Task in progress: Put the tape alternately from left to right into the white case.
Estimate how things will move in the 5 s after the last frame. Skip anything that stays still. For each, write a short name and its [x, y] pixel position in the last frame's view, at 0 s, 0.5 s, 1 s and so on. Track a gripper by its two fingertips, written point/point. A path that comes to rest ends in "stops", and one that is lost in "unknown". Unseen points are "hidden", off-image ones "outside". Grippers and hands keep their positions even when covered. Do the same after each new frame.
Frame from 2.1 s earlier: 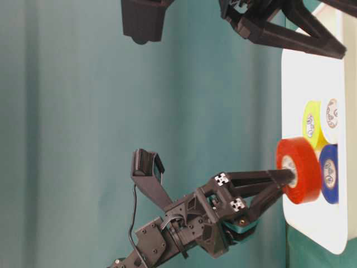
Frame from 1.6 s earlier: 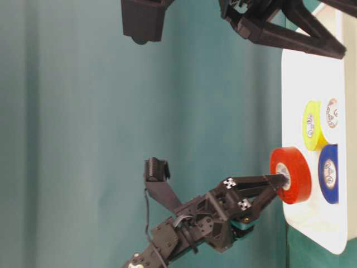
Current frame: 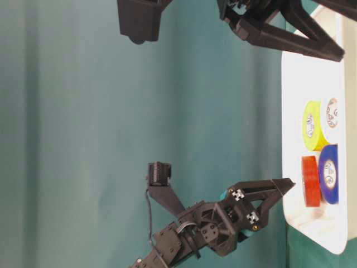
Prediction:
robot's left gripper: [272, 192]/[288, 178] [285, 199]/[308, 196] [302, 211]/[334, 225] [322, 226]/outside [319, 222]/outside [319, 221]/outside [319, 221]/outside [317, 218]/[356, 239] stops
robot's right gripper: outside/[334, 59] outside/[334, 59] outside/[334, 60] outside/[334, 59] outside/[338, 55] outside outside outside outside outside outside

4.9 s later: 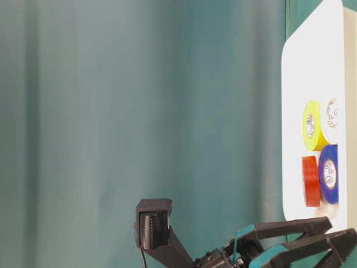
black tape roll: hidden hidden [349, 20] [320, 41] [292, 64] [291, 74] [293, 74] [306, 73] [316, 73] stops
robot's left gripper: [316, 217]/[355, 238] [316, 217]/[355, 238] [319, 218]/outside [319, 219]/outside [320, 219]/outside [322, 220]/outside [323, 220]/outside [323, 220]/outside stops
robot's right gripper: outside outside [345, 17]/[336, 24] [305, 50]/[298, 51] [276, 73]/[272, 70] [280, 83]/[276, 79] [282, 77]/[278, 73] [287, 81]/[275, 68] [287, 83]/[274, 68] [290, 94]/[275, 83] [313, 81]/[291, 81]

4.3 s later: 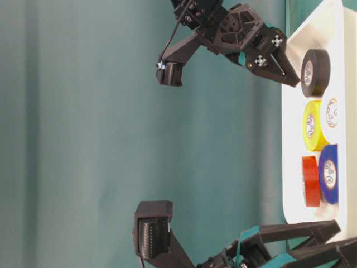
robot's left gripper: [324, 221]/outside [324, 221]/outside [325, 222]/outside [326, 225]/outside outside outside outside outside outside outside outside
robot's right gripper: [291, 90]/[277, 77] [299, 89]/[280, 84] [340, 64]/[311, 74] [342, 63]/[312, 74] [343, 63]/[312, 74] [343, 63]/[312, 74] [342, 64]/[312, 75] [343, 64]/[312, 75] [344, 63]/[313, 74] stops

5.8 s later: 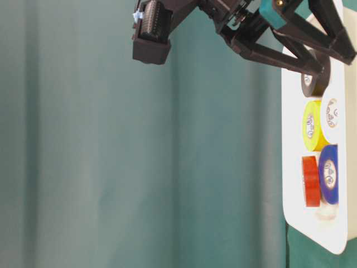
teal tape roll: hidden hidden [306, 251] [301, 227] [298, 192] [296, 151] [293, 117] [299, 98] [310, 86] [321, 75] [322, 73]
robot's left gripper: outside outside [284, 251]/[285, 251] [282, 228]/[284, 228] [277, 192]/[279, 192] [275, 153]/[276, 153] [267, 114]/[268, 113] [270, 93]/[272, 92] [261, 90]/[277, 84] [267, 96]/[284, 90] [267, 118]/[284, 116]
robot's right gripper: [345, 62]/[314, 74] [346, 62]/[314, 74] [347, 61]/[315, 74] [348, 60]/[316, 73] [348, 60]/[316, 74] [351, 59]/[318, 73] [351, 58]/[318, 73] [353, 57]/[319, 71] [355, 54]/[321, 69] stops

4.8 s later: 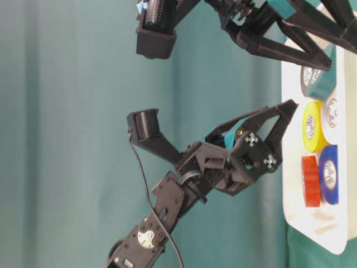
robot's left gripper: [265, 108]/[282, 104] [274, 137]/[293, 138] [296, 167]/[316, 172] [319, 192]/[343, 203] [321, 194]/[346, 206] [306, 215]/[328, 229] [295, 251]/outside outside outside outside outside
robot's right gripper: outside/[323, 68] [356, 53]/[323, 68] [356, 53]/[323, 69] [356, 53]/[323, 69] [355, 55]/[322, 71] [336, 47]/[306, 65] [321, 27]/[293, 48] [307, 6]/[281, 31] outside/[273, 7] outside outside

